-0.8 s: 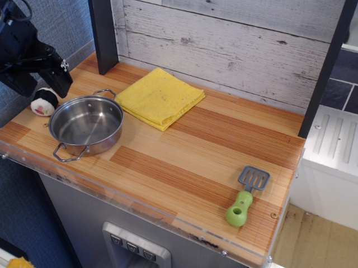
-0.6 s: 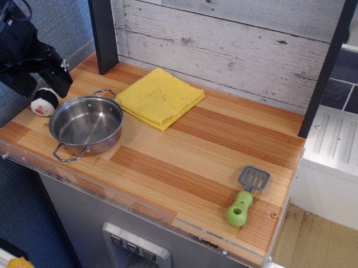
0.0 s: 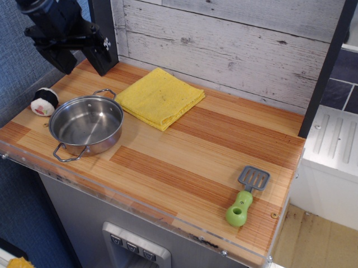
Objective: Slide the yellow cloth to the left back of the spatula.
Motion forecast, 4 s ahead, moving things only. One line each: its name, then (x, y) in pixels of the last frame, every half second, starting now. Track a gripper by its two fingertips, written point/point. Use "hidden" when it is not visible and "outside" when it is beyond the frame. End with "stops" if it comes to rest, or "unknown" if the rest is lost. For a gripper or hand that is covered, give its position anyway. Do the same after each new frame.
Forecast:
yellow folded cloth: (160, 99) (160, 99) (160, 99) (161, 100) (164, 103) (167, 107) (170, 111) (194, 121) (218, 131)
black robot gripper: (68, 73)/(103, 75) (99, 56)/(132, 61) (127, 64)/(158, 71) (137, 80)/(166, 88) (142, 87)/(170, 96) (146, 94)/(175, 105) (151, 101)/(180, 113) (176, 108)/(204, 123) (200, 115)/(229, 132)

